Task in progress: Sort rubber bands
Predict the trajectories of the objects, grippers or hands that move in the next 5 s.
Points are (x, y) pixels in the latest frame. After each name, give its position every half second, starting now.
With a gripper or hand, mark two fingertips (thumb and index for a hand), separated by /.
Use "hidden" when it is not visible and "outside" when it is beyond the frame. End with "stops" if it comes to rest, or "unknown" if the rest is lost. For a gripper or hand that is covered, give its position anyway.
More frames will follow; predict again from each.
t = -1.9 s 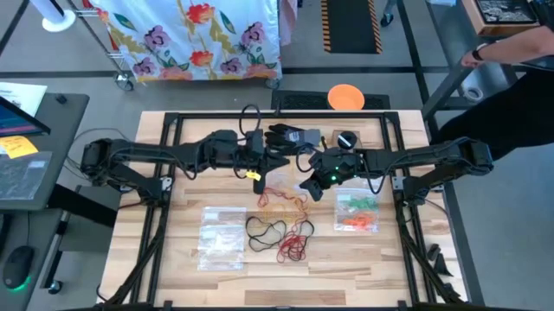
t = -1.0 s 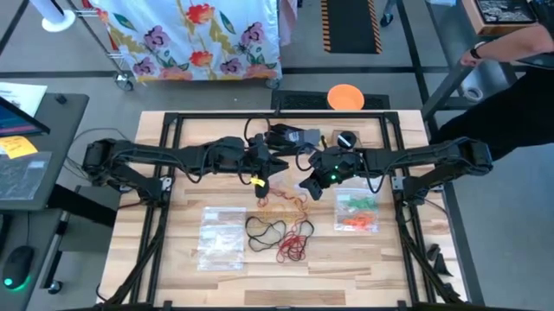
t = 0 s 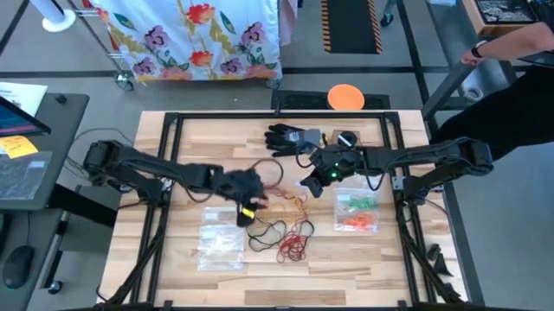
yellow rubber band: (284, 209) (284, 209) (284, 209) (285, 208) (290, 206) (293, 199) (292, 190) stops
hand on the left: (467, 63)/(461, 61) (467, 63)/(461, 61) (469, 57)/(462, 55) (466, 53)/(459, 50) (458, 47)/(449, 46) (451, 37)/(440, 38) (449, 33)/(438, 34) (452, 32)/(441, 32) (467, 27)/(459, 23) (470, 24)/(462, 21) (471, 22)/(463, 18)
robot's left gripper: (267, 197)/(267, 205) (273, 201)/(273, 208) (273, 206)/(273, 210) (278, 207)/(278, 207) (282, 215)/(282, 215) (286, 185)/(286, 185) (287, 168)/(287, 168) (285, 161)/(285, 161) (283, 164)/(283, 164) (284, 160)/(284, 160) (283, 167)/(283, 167)

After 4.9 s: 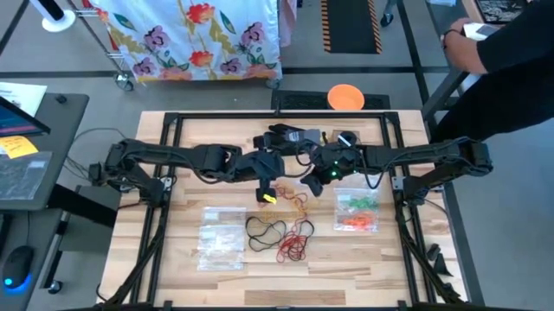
clear zip bag: (287, 179) (290, 181) (291, 183) (292, 182) (292, 182) (290, 183) (289, 183) (293, 185) (296, 188) (300, 182) (308, 184)
yellow rubber band: (292, 185) (292, 192) (293, 197) (293, 198) (293, 196) (293, 194) (293, 192) (295, 192) (297, 192) (298, 193) (297, 200)
hand on the left: (472, 22)/(463, 19) (470, 20)/(465, 15) (469, 20)/(466, 15) (472, 17)/(468, 13) stops
robot's left gripper: (283, 165)/(283, 165) (287, 176)/(287, 176) (289, 178)/(289, 178) (288, 183)/(288, 183) (292, 179)/(292, 179) (285, 179)/(285, 184) (289, 164)/(289, 169) (265, 165)/(266, 170) (268, 180)/(268, 185) (270, 179)/(270, 185) (269, 199)/(268, 204)
robot's right gripper: (301, 182)/(301, 182) (302, 185)/(302, 184) (305, 189)/(305, 188) (305, 185)/(305, 185) (302, 193)/(303, 193) (295, 194)/(295, 194) (300, 192)/(300, 192) (312, 176)/(312, 176) (311, 186)/(312, 185) (313, 183)/(313, 183) (316, 182)/(316, 181)

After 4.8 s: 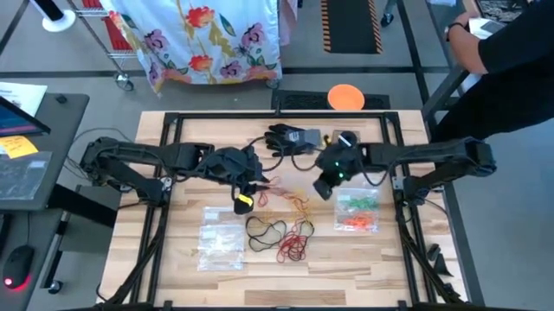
clear zip bag: (299, 184) (322, 183) (346, 182) (351, 181) (351, 181) (338, 184) (299, 187) stops
yellow rubber band: (299, 209) (299, 213) (299, 216) (300, 218) (300, 220) stops
yellow rubber band: (297, 197) (298, 204) (299, 210) (299, 213) stops
red rubber band: (297, 204) (297, 205) (297, 205) (297, 206) (297, 206) (293, 200) (286, 194) stops
robot's left gripper: (269, 183)/(269, 188) (287, 212)/(286, 217) (295, 199)/(296, 203) (297, 198)/(297, 203) (295, 200)/(295, 201) (292, 195)/(292, 195) (294, 172)/(294, 172) (296, 168)/(296, 168) (296, 170)/(296, 170) (295, 174)/(296, 175) (297, 175)/(298, 178)
robot's right gripper: (313, 187)/(313, 187) (320, 169)/(320, 169) (328, 173)/(329, 172) (329, 174)/(329, 174) (329, 174)/(329, 174) (320, 184)/(320, 183) (304, 200)/(304, 200) stops

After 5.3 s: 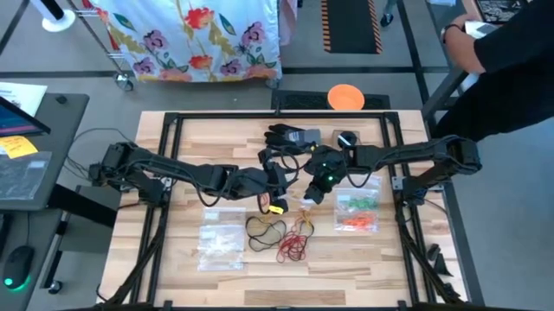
hand on the left: (473, 19)/(467, 14) (471, 25)/(466, 21) (471, 27)/(465, 23) (470, 29)/(464, 25) (469, 31)/(463, 28) (469, 32)/(463, 29) (469, 33)/(463, 29) (469, 34)/(463, 30) (470, 32)/(464, 29) (470, 31)/(464, 28) (470, 29)/(465, 24)
hand on the right: outside outside outside outside (515, 4)/(508, 2) (508, 6)/(500, 4) (502, 9)/(492, 5) (500, 10)/(489, 6) (502, 14)/(490, 11) (507, 13)/(497, 10) (520, 11)/(510, 9)
robot's left gripper: (296, 171)/(298, 178) (286, 169)/(288, 175) (283, 167)/(286, 173) (283, 167)/(286, 173) (283, 168)/(285, 174) (283, 170)/(286, 176) (267, 161)/(270, 167) (261, 162)/(264, 168) (256, 164)/(259, 169) stops
robot's right gripper: (304, 198)/(304, 198) (315, 202)/(315, 202) (311, 191)/(311, 191) (312, 187)/(312, 187) (323, 185)/(323, 185) (322, 185)/(322, 185) (323, 205)/(323, 204) (308, 189)/(309, 189) (307, 196)/(307, 195) (311, 183)/(311, 183) (310, 190)/(310, 189)

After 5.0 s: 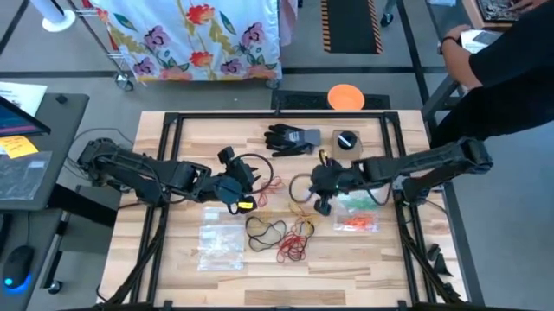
clear zip bag: (294, 194) (294, 194) (293, 194) (288, 194) (282, 214) (278, 222) stops
yellow rubber band: (298, 213) (300, 216) (302, 219) (300, 217) (295, 219) (291, 221) stops
red rubber band: (287, 195) (291, 200) (295, 205) (295, 208) (295, 224) (294, 230) stops
hand on the right: (520, 11)/(510, 9) (521, 11)/(512, 8) (522, 11)/(514, 8) (528, 10)/(521, 12) (532, 9)/(527, 11) (534, 8)/(528, 10) outside outside (523, 5)/(512, 5) (521, 10)/(509, 10) (518, 11)/(506, 10)
robot's left gripper: (258, 168)/(260, 174) (255, 173)/(258, 179) (247, 186)/(248, 192) (248, 182)/(249, 187) (259, 177)/(259, 181) (281, 192)/(280, 195) (287, 200)/(287, 205) (288, 210)/(286, 215) (288, 214)/(286, 219) (293, 214)/(292, 217) (291, 219)/(291, 219)
robot's right gripper: (310, 190)/(310, 189) (301, 186)/(301, 185) (299, 190)/(299, 189) (296, 190)/(296, 190) (290, 212)/(290, 212) (287, 214)/(287, 214) (289, 220)/(289, 219) (289, 218)/(289, 218) (288, 214)/(288, 214) stops

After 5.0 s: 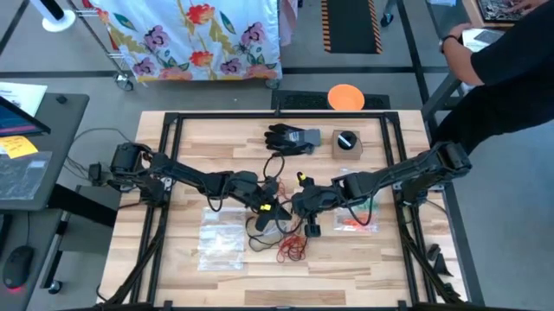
clear zip bag: (278, 221) (280, 214) (283, 211) (285, 208) (285, 199) (286, 192) (288, 188) (290, 188) (292, 188) (294, 190) (296, 194)
yellow rubber band: (289, 222) (294, 220) (296, 220) (298, 220) (299, 220) (298, 216) stops
red rubber band: (294, 231) (295, 226) (296, 226) (296, 225) (296, 222) (295, 215) stops
hand on the left: (472, 27)/(466, 22) (471, 26)/(466, 22) (471, 27)/(464, 22) (470, 27)/(463, 23) (476, 26)/(469, 22) (500, 25)/(492, 22) (516, 24)/(507, 21) (521, 22)/(512, 19) (525, 20)/(516, 18) (528, 19)/(519, 16) (529, 18)/(520, 15)
robot's left gripper: (291, 219)/(291, 219) (288, 218)/(288, 218) (286, 215)/(286, 215) (285, 214)/(285, 214) (278, 209)/(278, 209) (278, 207)/(278, 207) (278, 208)/(278, 208) (277, 209)/(277, 209) (277, 208)/(277, 208) (277, 208)/(277, 208) (268, 207)/(268, 207)
robot's right gripper: (290, 211)/(290, 211) (298, 211)/(298, 211) (294, 211)/(294, 211) (299, 207)/(299, 207) (301, 196)/(301, 196) (302, 185)/(302, 185) (308, 186)/(308, 186) (316, 186)/(316, 185) (321, 190)/(321, 190) (315, 187)/(315, 187) (310, 195)/(310, 195)

